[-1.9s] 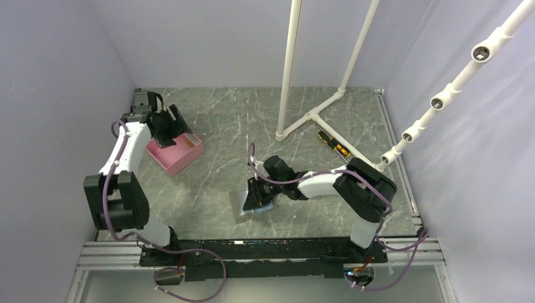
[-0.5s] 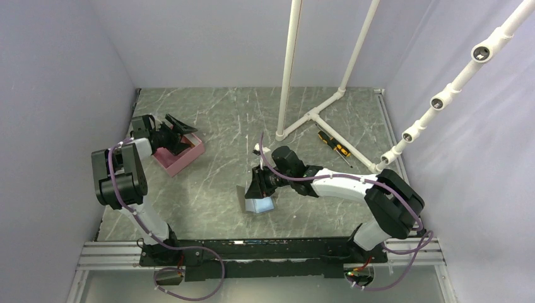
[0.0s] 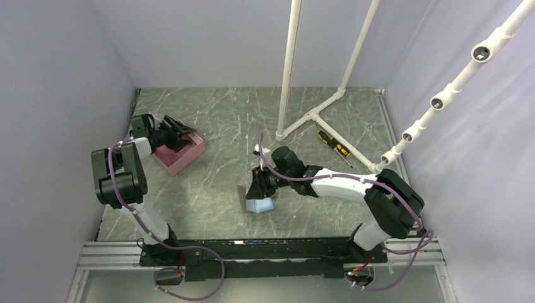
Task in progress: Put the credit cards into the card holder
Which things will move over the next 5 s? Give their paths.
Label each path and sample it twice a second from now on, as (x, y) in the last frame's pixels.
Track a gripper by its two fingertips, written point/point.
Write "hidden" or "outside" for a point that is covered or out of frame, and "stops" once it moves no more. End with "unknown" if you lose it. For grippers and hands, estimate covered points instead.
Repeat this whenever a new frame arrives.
gold card with black stripe: (191, 139) (191, 139) (191, 139) (192, 138) (193, 140) (198, 144) (212, 152) (228, 164) (251, 191) (252, 192) (255, 194)
robot's left gripper: (191, 141)/(195, 130) (191, 140)/(194, 132) (192, 140)/(194, 135) (193, 139)/(193, 138) (193, 143)/(193, 143) (189, 142)/(189, 142) (179, 130)/(179, 130) (225, 171)/(225, 171) (248, 190)/(248, 190) (250, 193)/(250, 193) (254, 190)/(254, 190)
robot's right gripper: (246, 197)/(249, 195) (247, 197)/(249, 195) (247, 197)/(249, 196) (247, 197)/(249, 196) (247, 197)/(249, 196) (247, 198)/(249, 196) (246, 198)/(248, 197) (238, 201)/(245, 200) (249, 204)/(251, 204) (251, 204)/(256, 204) (261, 198)/(261, 198)

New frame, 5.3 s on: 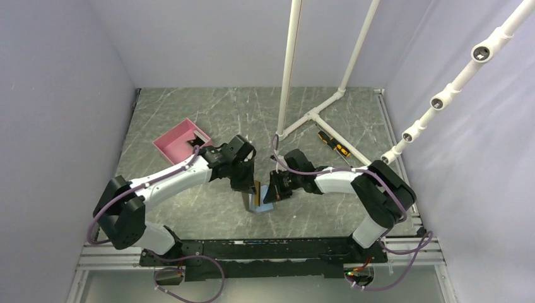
gold card with black stripe: (257, 194) (247, 202) (247, 203) (249, 202) (250, 200) (249, 200) (250, 200) (254, 199) (257, 199) stops
robot's left gripper: (255, 192)/(255, 192) (245, 201)/(245, 201) (245, 202)/(245, 202) (248, 199)/(248, 199) (245, 199)/(245, 199) (246, 199)/(246, 199) (247, 200)/(247, 200) (251, 200)/(251, 200) (252, 200)/(252, 200) (257, 199)/(257, 199) (248, 198)/(257, 196)

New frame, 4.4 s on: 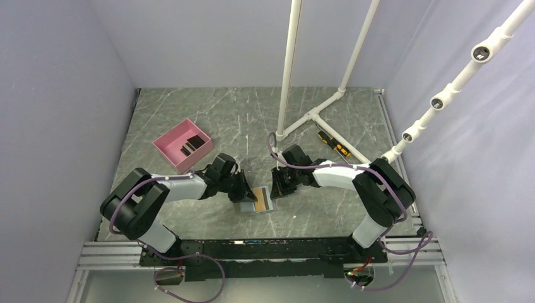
grey card holder with blue sleeves: (255, 200) (255, 200) (254, 200) (254, 200) (254, 200) (254, 200) (253, 201) (253, 201) (251, 202) (240, 205) (236, 205)
gold card with black stripe: (260, 199) (260, 199) (259, 199) (259, 199) (259, 199) (259, 199) (258, 199) (257, 199) (253, 200) (240, 202) (238, 203)
robot's left gripper: (257, 199)/(257, 199) (249, 200)/(257, 197) (256, 199)/(256, 199) (255, 201)/(255, 201) (256, 201)/(256, 201) (256, 201)/(256, 201) (256, 201)/(256, 201) (255, 201)/(255, 201) (248, 198)/(254, 196) (221, 184)/(241, 178) (208, 168)/(231, 160)
robot's right gripper: (270, 198)/(271, 198) (270, 198)/(271, 197) (270, 197)/(273, 196) (266, 198)/(270, 197) (265, 201)/(270, 201) (266, 201)/(270, 200) (265, 201)/(269, 201) (261, 200)/(264, 200) (257, 201)/(260, 201) (232, 209)/(239, 208) (240, 199)/(250, 195)

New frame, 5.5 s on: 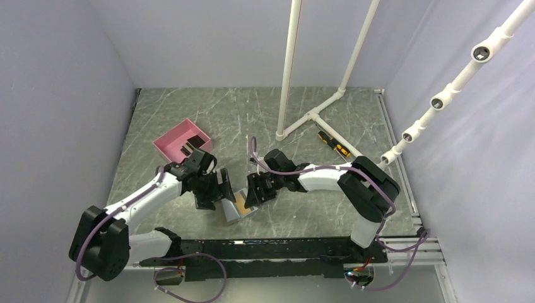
gold card with black stripe: (242, 203) (239, 203) (239, 206) (238, 206) (237, 206) (238, 205) (238, 205) (238, 206) (234, 208) (225, 208) (224, 213)
robot's left gripper: (216, 207)/(235, 200) (227, 206)/(231, 205) (231, 209)/(232, 208) (223, 202)/(234, 199) (239, 190)/(239, 190) (233, 208)/(233, 208) (233, 208)/(233, 208) (234, 209)/(234, 209) (231, 211)/(231, 210) (214, 192)/(222, 189) (205, 186)/(218, 182)
robot's right gripper: (245, 206)/(253, 204) (243, 206)/(251, 204) (238, 207)/(245, 206) (239, 207)/(247, 206) (241, 207)/(249, 206) (242, 207)/(249, 206) (242, 207)/(250, 205) (240, 208)/(248, 207) (233, 210)/(240, 209) (217, 215)/(225, 212) (217, 219)/(226, 214)

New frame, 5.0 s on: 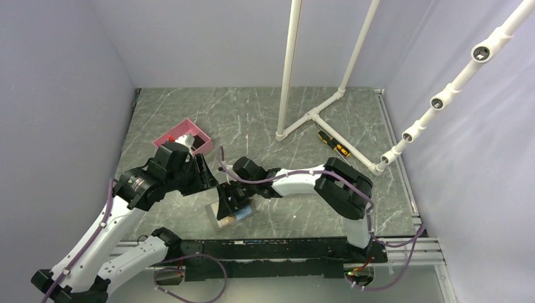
robot's left gripper: (205, 187)/(218, 183) (206, 186)/(221, 182) (188, 174)/(209, 164) (178, 147)/(192, 136) (184, 148)/(193, 141) (186, 145)/(192, 140) (182, 152)/(187, 148) (184, 150)/(187, 147) (185, 150)/(187, 147) (187, 147)/(188, 146) (188, 145)/(189, 144)
robot's right gripper: (218, 218)/(227, 214) (224, 216)/(234, 210) (241, 193)/(253, 186) (282, 163)/(295, 160) (300, 149)/(309, 147) (301, 153)/(309, 151) (299, 154)/(306, 153) stops

